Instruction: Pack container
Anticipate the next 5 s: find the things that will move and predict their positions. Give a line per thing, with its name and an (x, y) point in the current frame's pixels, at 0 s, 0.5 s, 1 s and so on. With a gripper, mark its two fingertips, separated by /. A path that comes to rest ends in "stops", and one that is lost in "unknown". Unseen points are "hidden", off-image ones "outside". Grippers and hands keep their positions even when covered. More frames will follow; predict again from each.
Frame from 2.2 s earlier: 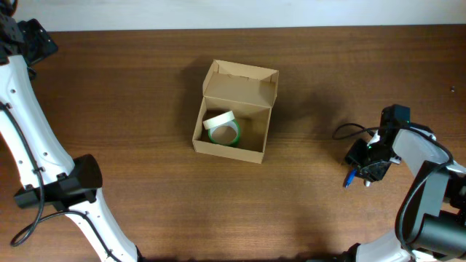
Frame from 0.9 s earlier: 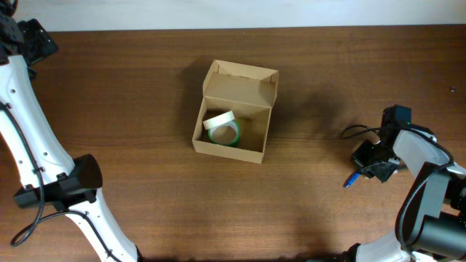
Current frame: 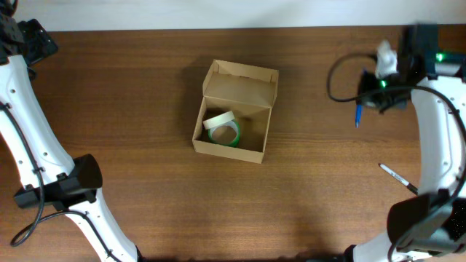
blue pen: (361, 98) (310, 88) (265, 111) (230, 131) (228, 138) (229, 143) hidden hidden hidden hidden hidden
robot's right gripper: (357, 97)/(358, 97) (265, 98)/(265, 98) (236, 124)/(236, 124) (229, 132)/(229, 132) (227, 140)/(227, 140) (230, 145)/(230, 145) (230, 148)/(232, 139) (256, 98)/(267, 83) (391, 99)/(416, 93) (400, 142)/(414, 154) (396, 149)/(396, 171)

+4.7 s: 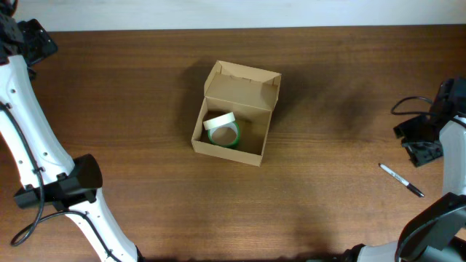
white marker with black cap: (401, 180) (401, 180) (401, 180) (401, 180) (401, 180) (401, 182) (399, 184) (399, 186) (402, 171) (383, 118) (307, 70)
robot's right gripper: (400, 138)/(411, 159) (390, 167)/(386, 187) (398, 174)/(393, 193) (405, 174)/(399, 194) (407, 177)/(402, 197) (407, 178)/(402, 196) (405, 187)/(403, 193) (405, 188)/(404, 192) (406, 182)/(406, 182) (408, 97)/(408, 97) (290, 62)/(290, 62)

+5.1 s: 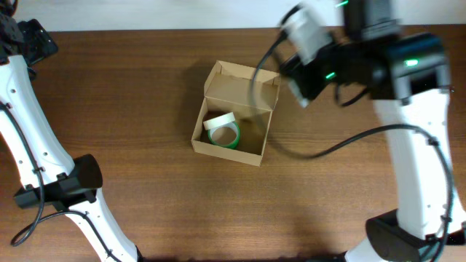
white marker with black cap: (289, 79) (266, 99) (244, 120) (229, 139) hidden (229, 152) (229, 152) (229, 152) (229, 152) (230, 151) hidden
robot's left gripper: outside/(39, 50) outside/(39, 50) outside/(39, 50) outside/(39, 50) outside/(39, 50) outside/(39, 44) (63, 49)/(68, 47) (154, 84)/(154, 84) (192, 94)/(192, 94) (204, 90)/(204, 90) (204, 73)/(204, 73)
robot's right gripper: (277, 74)/(277, 74) (222, 124)/(222, 124) (219, 128)/(219, 128) (222, 139)/(223, 138) (218, 151)/(222, 141) (236, 83)/(249, 70) (334, 62)/(334, 62) (309, 108)/(309, 108) (275, 109)/(275, 109) (263, 94)/(263, 94) (263, 88)/(263, 88)

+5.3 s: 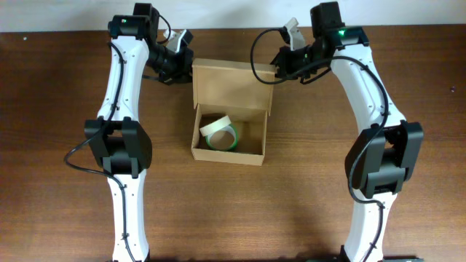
cardboard box with hinged lid: (232, 111) (222, 122) (223, 134) stops
robot's left gripper: (203, 77)/(203, 77) (198, 84)/(198, 84) (195, 78)/(195, 78) (182, 106)/(182, 106) (193, 139)/(193, 139) (194, 140)/(194, 140) (166, 90)/(166, 90) (55, 24)/(73, 23) outside/(39, 28) outside/(65, 77) outside/(66, 78)
robot's right gripper: (265, 73)/(265, 73) (257, 93)/(257, 93) (257, 105)/(257, 105) (256, 117)/(256, 117) (254, 129)/(254, 129) (254, 134)/(254, 134) (274, 69)/(274, 69) (403, 6)/(403, 6) outside (464, 39)/outside (464, 38)/outside

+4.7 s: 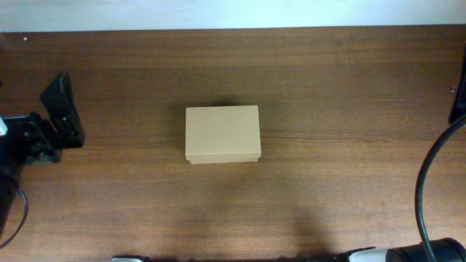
robot's right gripper: (464, 38)/outside (464, 38)/outside outside outside (387, 166)/(437, 179) (349, 164)/(389, 173) (351, 166)/(390, 176) stops

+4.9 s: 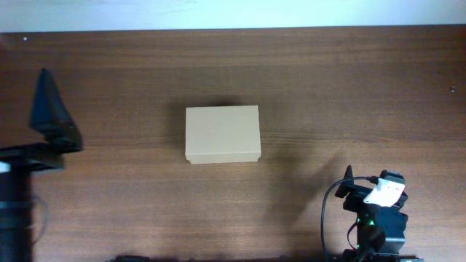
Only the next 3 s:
robot's left gripper: outside/(50, 73) (82, 136)/(131, 129) (89, 157)/(133, 148) (102, 169)/(143, 161) stops

